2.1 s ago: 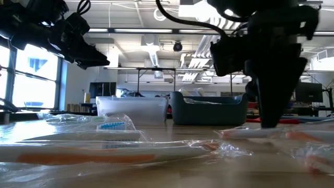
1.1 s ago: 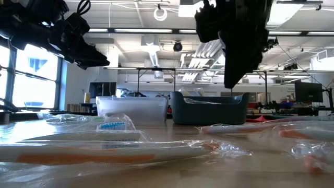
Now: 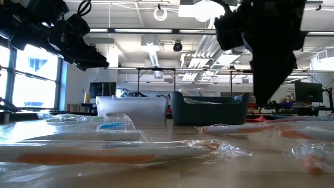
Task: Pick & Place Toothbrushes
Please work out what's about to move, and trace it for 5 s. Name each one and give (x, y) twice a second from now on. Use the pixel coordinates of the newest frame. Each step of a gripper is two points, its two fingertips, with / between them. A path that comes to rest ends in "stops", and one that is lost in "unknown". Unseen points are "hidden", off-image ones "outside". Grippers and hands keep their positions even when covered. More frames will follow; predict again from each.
wrapped orange and white toothbrush: (266, 127) (266, 127) (267, 127) (269, 127) (265, 124) (261, 122) (253, 92) (224, 38) (206, 43) (205, 60) (199, 79)
robot's right gripper: (256, 95)/(259, 103) (258, 112)/(260, 120) (264, 124)/(266, 132) (257, 126)/(260, 130) (258, 128)/(259, 129) (258, 128)/(258, 128) (236, 88)/(237, 88) (216, 31)/(216, 31) (202, 38)/(202, 38) (202, 55)/(202, 55) (197, 77)/(197, 77)

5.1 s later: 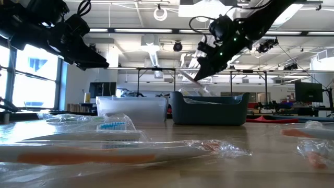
wrapped orange and white toothbrush: (197, 84) (199, 95) (200, 98) (201, 100) stops
robot's right gripper: (195, 80)/(195, 80) (198, 94)/(198, 94) (200, 97)/(200, 97) (201, 98)/(201, 98) (202, 98)/(203, 96) (196, 71)/(198, 71) (188, 55)/(190, 56) (202, 50)/(201, 54) (241, 52)/(239, 59) (323, 75)/(318, 80) outside

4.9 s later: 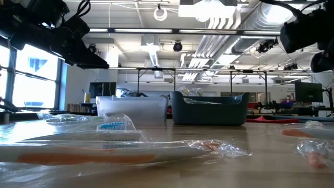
wrapped green and white toothbrush: (330, 126) (330, 126) (330, 126) (330, 126) (330, 126) (328, 121) (325, 116) (310, 101) (268, 68) (235, 57) (209, 66)
robot's right gripper: outside outside outside outside outside outside outside (321, 105)/(320, 105) (264, 56)/(264, 56) (213, 26)/(213, 26) (197, 49)/(198, 49)

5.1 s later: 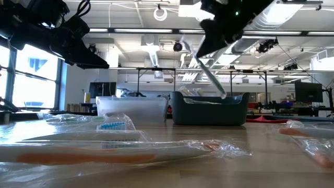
wrapped green and white toothbrush: (204, 68) (207, 88) (206, 101) (206, 105) stops
robot's right gripper: (198, 56)/(198, 56) (200, 80)/(201, 80) (202, 97)/(202, 97) (201, 101)/(201, 101) (201, 102)/(201, 100) (199, 88)/(200, 86) (199, 49)/(200, 50) (210, 20)/(209, 25) outside/(230, 5) outside (247, 7)/(245, 18)

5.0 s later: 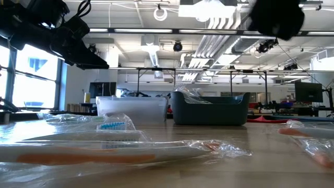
wrapped orange and white toothbrush: (330, 133) (330, 133) (330, 133) (330, 133) (330, 133) (329, 133) (328, 133) (325, 106) (299, 48) (251, 24) (216, 36)
robot's right gripper: (250, 16)/(249, 26) outside outside outside outside outside outside outside (293, 34)/(292, 37) (225, 11)/(225, 12) (198, 31)/(198, 31)

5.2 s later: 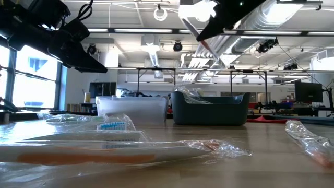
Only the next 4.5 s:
wrapped orange and white toothbrush: (201, 41) (201, 62) (200, 84) (202, 94) (204, 98) stops
robot's right gripper: (197, 40)/(198, 40) (196, 61)/(197, 61) (198, 86)/(198, 86) (199, 97)/(199, 97) (199, 103)/(199, 102) (199, 103)/(199, 101) (200, 98)/(200, 96) (208, 86)/(209, 85) (208, 63)/(209, 65) (226, 51)/(228, 56)

